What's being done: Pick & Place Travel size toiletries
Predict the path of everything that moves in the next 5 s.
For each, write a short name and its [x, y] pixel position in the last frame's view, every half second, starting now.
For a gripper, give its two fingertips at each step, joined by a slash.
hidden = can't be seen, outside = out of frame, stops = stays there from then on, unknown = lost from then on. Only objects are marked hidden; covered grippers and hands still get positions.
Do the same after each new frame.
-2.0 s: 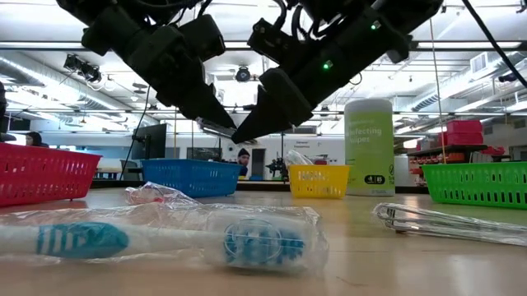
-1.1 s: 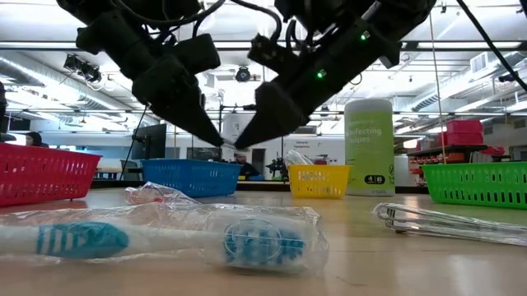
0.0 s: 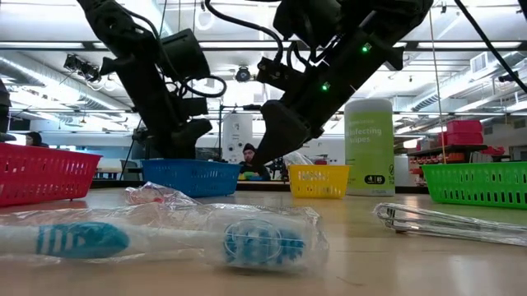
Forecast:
wrapped red toothbrush: [161, 198] [161, 198] [161, 198] [160, 199] [165, 199] [207, 189] [246, 155] [256, 149] [254, 150] [260, 154] [284, 137]
robot's left gripper: [189, 173]/[196, 174] [213, 119]/[220, 118] [212, 115]/[210, 111] [179, 155]/[160, 149] [164, 211]/[135, 217] [175, 201]/[172, 202] [229, 159]/[227, 159] [235, 158]/[233, 159] [237, 159]/[235, 160] [241, 156]/[236, 158] [250, 134]/[246, 138]
robot's right gripper: [253, 163]/[264, 157] [279, 140]/[289, 136] [332, 98]/[343, 106] [324, 103]/[334, 111] [321, 103]/[330, 110] [311, 94]/[321, 104] [264, 123]/[274, 136] [267, 165]/[271, 168] [261, 161]/[261, 161] [263, 163]/[264, 163] [305, 166]/[305, 167]

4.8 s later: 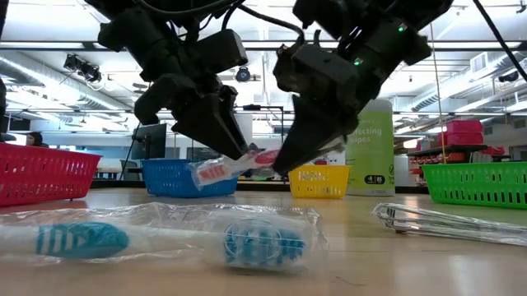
wrapped red toothbrush: [268, 160] [309, 104] [326, 109] [321, 142] [311, 165] stops
robot's left gripper: [246, 153]/[240, 158] [248, 66]/[249, 66] [214, 52]/[218, 50] [214, 55]/[218, 53] [214, 54]/[218, 52] [214, 55]/[218, 53] [216, 54]/[218, 51] [217, 53]/[219, 49] [220, 48]/[220, 41] [225, 35]/[222, 24] [225, 35]/[222, 25]
robot's right gripper: [278, 171]/[278, 172] [314, 117]/[315, 118] [314, 114]/[316, 115] [313, 152]/[316, 152] [303, 152]/[312, 154] [288, 127]/[301, 131] [284, 103]/[291, 111] [323, 103]/[320, 121] [391, 106]/[375, 130] [468, 136]/[443, 165] outside

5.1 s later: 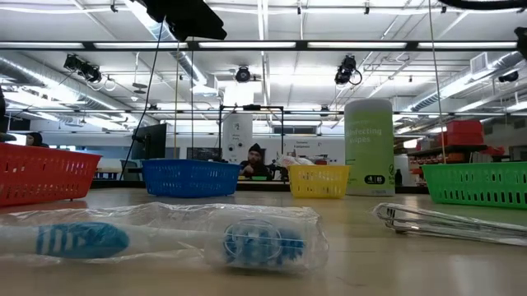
small tube with white cap: hidden hidden hidden [509, 125] [375, 87] [314, 56] [302, 45] [299, 47] [288, 62] [190, 75] [22, 110]
robot's left gripper: [225, 35]/[222, 26] [225, 35]/[222, 26] [226, 34]/[222, 24] [227, 32]/[223, 22] [235, 51]/[229, 42] [279, 41]/[271, 43] [284, 15]/[274, 18] [280, 20]/[275, 22] [270, 39]/[270, 39] [187, 55]/[187, 55] [27, 88]/[27, 88]
robot's right gripper: outside outside outside outside [319, 64]/[317, 73] [305, 54]/[302, 64] [291, 39]/[289, 51] [287, 36]/[285, 48] [284, 38]/[279, 63] [278, 58]/[276, 91] [282, 65]/[280, 94]

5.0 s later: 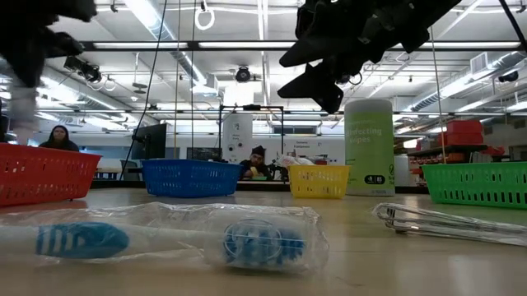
small tube with white cap: [24, 107] [3, 133] hidden hidden hidden hidden hidden hidden hidden hidden hidden
wrapped metal nail clipper: [453, 225] [453, 225] [453, 225] [453, 225] [453, 225] [440, 221] [353, 164] [249, 95] [245, 105] [245, 108] [237, 115]
robot's left gripper: [37, 87]/[37, 87] [7, 121]/[2, 119] [55, 122]/[42, 119] [145, 70]/[137, 67] [159, 57]/[154, 53] [158, 57]/[153, 54] [159, 56]/[155, 52] [184, 45]/[185, 34] [227, 91]/[231, 80] [236, 107]/[240, 99] [239, 101]/[241, 97]
robot's right gripper: [282, 65]/[280, 94] [282, 66]/[280, 91] [288, 77]/[286, 100] [419, 93]/[391, 124] [459, 198]/[426, 209] [441, 245]/[419, 239] [342, 179]/[340, 179] [246, 97]/[248, 96] [244, 110]/[246, 109] stops

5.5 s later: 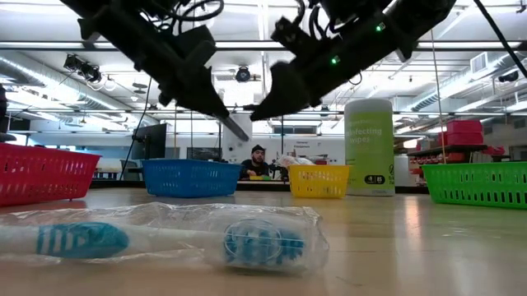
wrapped metal nail clipper: [230, 123] [203, 126] hidden hidden hidden hidden hidden hidden hidden hidden hidden
wrapped blue toothbrush: [156, 238] [156, 238] [156, 238] [156, 238] [168, 229] [228, 182] [288, 134] [334, 101] [324, 126] [315, 149] [311, 160]
robot's left gripper: [225, 116]/[227, 115] [193, 129]/[198, 130] [194, 139]/[202, 141] [201, 137]/[210, 138] [203, 142]/[211, 142] [204, 142]/[212, 141] [204, 142]/[211, 141] [204, 143]/[213, 140] [206, 140]/[215, 137] stops
robot's right gripper: [250, 116]/[257, 115] [257, 132]/[269, 130] [243, 121]/[252, 129] outside/[224, 8] [97, 115]/[139, 152] [124, 257]/[142, 233] [168, 207]/[170, 205] [342, 88]/[342, 88] [318, 78]/[321, 77] [302, 149]/[304, 148] [303, 164]/[307, 164]

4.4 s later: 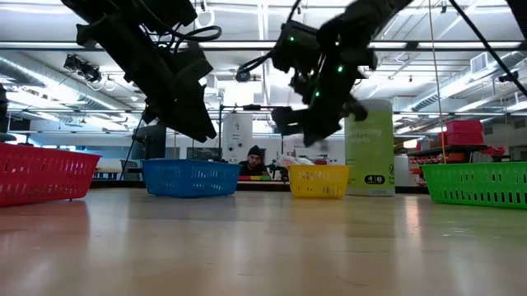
wrapped blue toothbrush: [315, 146] [311, 160] [309, 164] stops
robot's left gripper: [206, 140]/[214, 136] [206, 140]/[214, 136] [206, 138]/[214, 136] [200, 92]/[205, 83] [148, 52]/[148, 43] [135, 55]/[133, 46] [132, 46]/[127, 38] [131, 44]/[125, 35] [138, 49]/[131, 40] [141, 68]/[133, 61] [142, 71]/[133, 63]
robot's right gripper: [308, 142]/[311, 141] [306, 162]/[308, 162] [296, 164]/[306, 163] [307, 105]/[316, 106] [352, 20]/[351, 25] [402, 19]/[399, 23] [459, 11]/[454, 14] [460, 29]/[455, 31] [458, 38]/[453, 40] [462, 41]/[456, 43] [462, 41]/[456, 43]

